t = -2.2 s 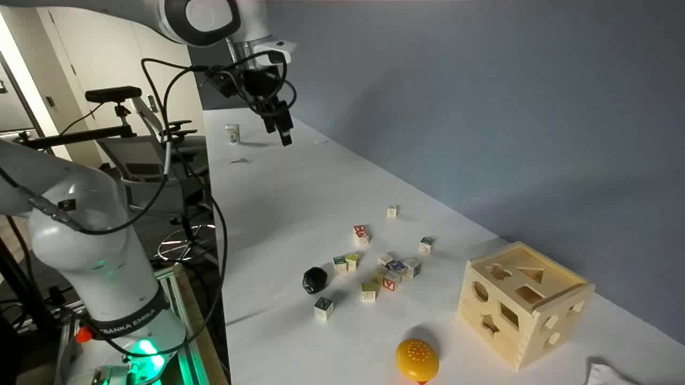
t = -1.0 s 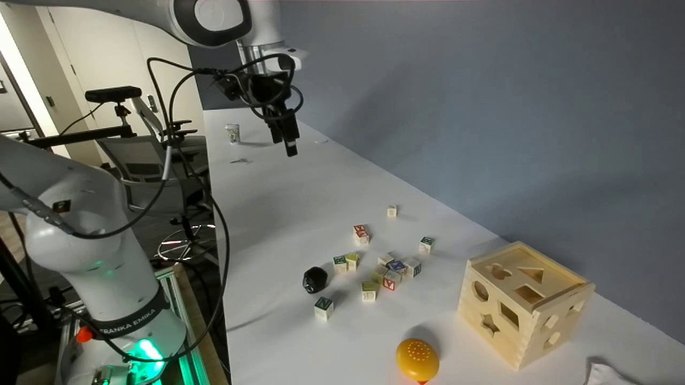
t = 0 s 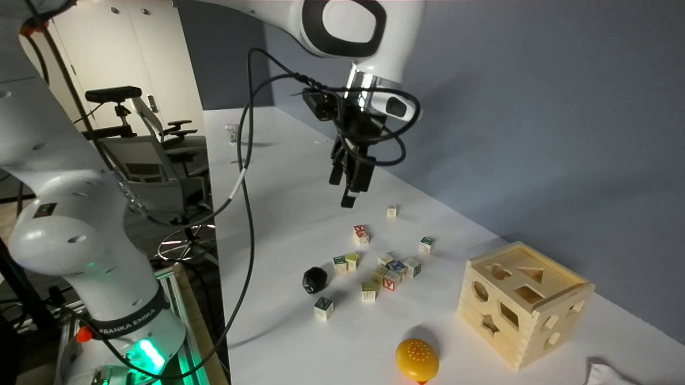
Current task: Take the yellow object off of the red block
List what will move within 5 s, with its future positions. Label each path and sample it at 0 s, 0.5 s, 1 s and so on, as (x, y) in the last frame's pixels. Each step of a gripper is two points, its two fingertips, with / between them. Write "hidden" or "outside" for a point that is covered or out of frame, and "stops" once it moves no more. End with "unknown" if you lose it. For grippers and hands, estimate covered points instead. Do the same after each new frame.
yellow toy burger bun: (417, 359) (417, 359) (417, 359) (417, 359) (417, 359) (417, 359) (417, 359) (417, 359) (417, 360) (434, 352) (453, 342)
gripper: (346, 207)/(335, 186) (350, 245)/(342, 214) (373, 287)/(368, 250) (385, 322)/(384, 283) (388, 323)/(387, 286) (387, 349)/(388, 307) (391, 372)/(396, 326) outside/(407, 340) outside/(417, 343) (418, 383)/(422, 344) (458, 366)/(461, 329)

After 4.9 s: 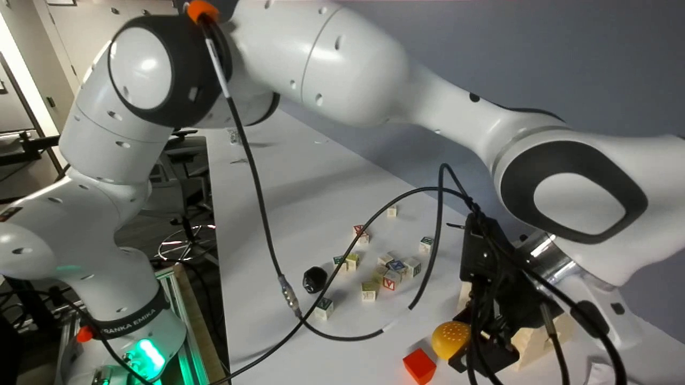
yellow toy burger bun: (453, 341) (451, 349) (450, 357) (440, 372) (434, 372) (434, 369) (431, 364) (437, 368) (436, 371) (434, 366) (436, 357)
green-topped letter block: (323, 309) (323, 309) (323, 309) (323, 309) (323, 309) (323, 309) (322, 308) (320, 305) (318, 300) stops
gripper: (452, 369)/(455, 331) (478, 347)/(487, 316) (455, 361)/(476, 338) outside/(460, 376) outside/(454, 373) outside/(456, 372) (415, 373)/(455, 362) (422, 378)/(461, 366) (420, 382)/(458, 370) (420, 374)/(457, 361) (422, 360)/(456, 346)

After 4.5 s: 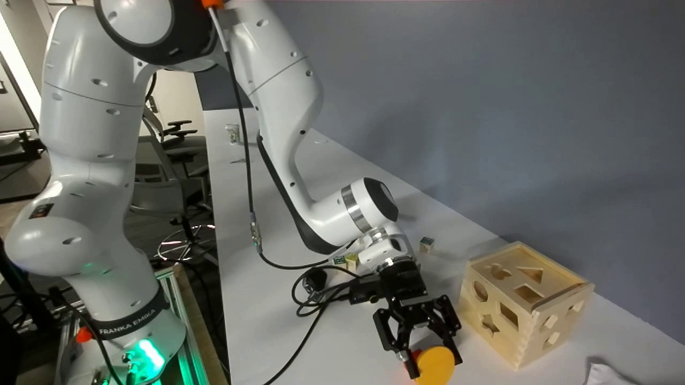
yellow toy burger bun: (433, 367) (436, 358) (438, 349) (440, 340) (447, 344) (453, 347) (457, 349) (447, 343) (437, 336) stops
black faceted object: (315, 280) (315, 280) (315, 279) (315, 279) (315, 279) (315, 279) (315, 279) (313, 279) (312, 278) (305, 277) (297, 275)
green-topped letter block: (317, 299) (315, 298) (312, 297) (310, 296) (310, 296) (310, 296) (310, 296) (308, 296) (306, 296) (298, 296) (289, 296)
gripper: (420, 375)/(457, 362) (422, 361)/(456, 347) (422, 353)/(455, 338) (427, 348)/(459, 331) (438, 346)/(467, 326) (442, 362)/(471, 340) (449, 361)/(473, 337) (448, 360)/(470, 336) (440, 348)/(464, 319) (426, 318)/(450, 289) (375, 331)/(399, 303)

